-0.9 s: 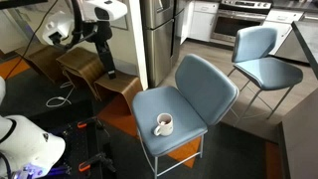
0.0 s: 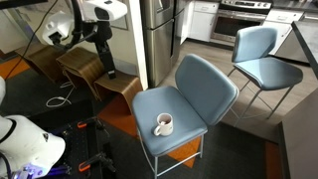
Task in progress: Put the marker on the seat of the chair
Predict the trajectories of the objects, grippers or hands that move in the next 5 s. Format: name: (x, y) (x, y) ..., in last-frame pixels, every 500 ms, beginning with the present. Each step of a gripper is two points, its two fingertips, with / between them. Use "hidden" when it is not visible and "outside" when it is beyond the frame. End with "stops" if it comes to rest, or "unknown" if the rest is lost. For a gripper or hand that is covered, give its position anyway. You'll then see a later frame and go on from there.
gripper: (114, 77)/(109, 64) (127, 81)/(118, 68) (155, 86)/(141, 76) (170, 100)/(157, 91) (179, 111)/(165, 103) (176, 113)/(163, 105) (172, 118)/(161, 111) (167, 119)/(157, 113) (166, 121)/(157, 115) (167, 123)/(158, 117) (167, 124)/(159, 118)

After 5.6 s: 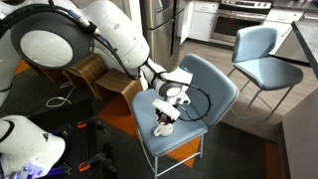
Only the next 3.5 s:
pink marker: (165, 124) (165, 124) (164, 120) (167, 111) (174, 99) (174, 100) (173, 106) (172, 110)
gripper: (166, 125)/(159, 121) (165, 124)/(162, 123) (165, 121)/(162, 120) (169, 108)/(165, 106) (178, 97)/(175, 96) (178, 92)/(175, 92) (176, 94)/(171, 93) (180, 93)/(168, 87)

